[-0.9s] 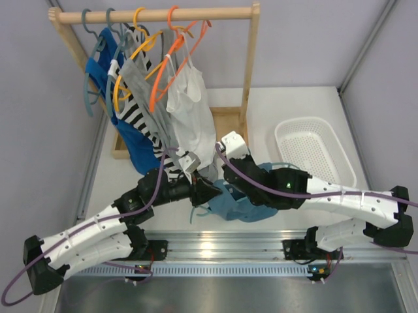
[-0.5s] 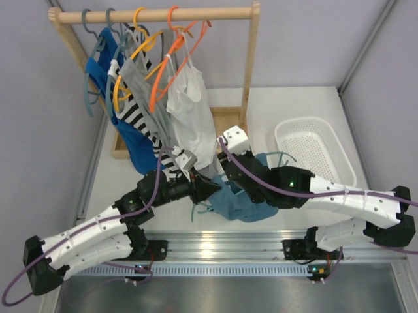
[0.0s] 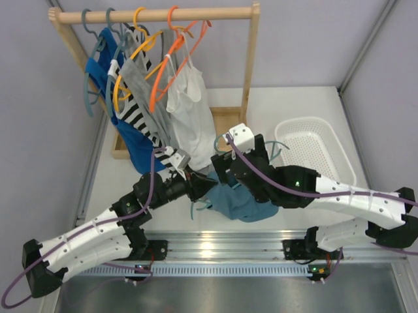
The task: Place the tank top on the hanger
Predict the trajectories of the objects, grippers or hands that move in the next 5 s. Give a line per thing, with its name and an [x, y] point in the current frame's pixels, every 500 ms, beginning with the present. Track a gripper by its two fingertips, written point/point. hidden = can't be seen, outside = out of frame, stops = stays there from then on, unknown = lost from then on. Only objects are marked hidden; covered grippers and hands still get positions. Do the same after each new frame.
teal-blue tank top: [242, 189] [242, 181] [229, 154] [210, 131] [214, 122] [215, 109] [213, 101] [213, 99] [213, 101] stops
teal plastic hanger: [234, 170] [226, 160] [207, 119] [201, 100] [203, 81] [204, 61] [203, 53] [204, 49] [208, 53] [206, 56] [203, 58]
robot's left gripper: [215, 179]/[217, 181] [209, 171]/[211, 173] [191, 134]/[194, 135] [188, 111]/[191, 112] [190, 92]/[193, 93] [191, 71]/[195, 72] [189, 58]/[193, 59] [193, 57]/[197, 58] [197, 63]/[201, 64] [192, 64]/[200, 66] [182, 63]/[195, 66]
robot's right gripper: [220, 163]/[247, 149] [234, 154]/[264, 143] [251, 139]/[283, 131] [251, 130]/[285, 122] [248, 135]/[282, 125] [249, 136]/[282, 126] [250, 140]/[283, 130] [250, 142]/[282, 131] [249, 145]/[281, 135] [248, 146]/[280, 136] [245, 149]/[277, 138]

